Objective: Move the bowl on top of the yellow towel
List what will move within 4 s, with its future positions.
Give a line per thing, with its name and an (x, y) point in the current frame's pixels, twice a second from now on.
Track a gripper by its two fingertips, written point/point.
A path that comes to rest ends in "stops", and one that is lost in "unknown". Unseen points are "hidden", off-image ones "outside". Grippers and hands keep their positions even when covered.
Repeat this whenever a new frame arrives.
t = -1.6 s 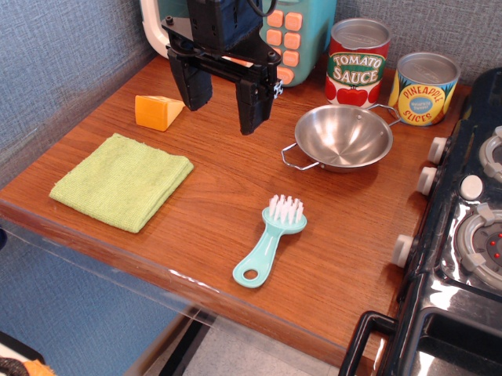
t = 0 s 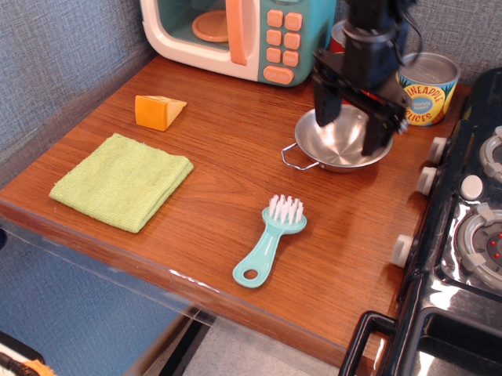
silver metal bowl with handles: (344, 138) (344, 138) (344, 136) (315, 109) (267, 69) (142, 108) (87, 149) (93, 164) (103, 166)
black robot gripper: (323, 125)/(368, 154) (349, 148)/(386, 175) (362, 159)/(385, 175) (342, 129)/(353, 138) (301, 80)/(310, 85) (178, 117)/(186, 122) (125, 158)/(133, 163) (129, 171)/(137, 176) (136, 171)/(144, 175)

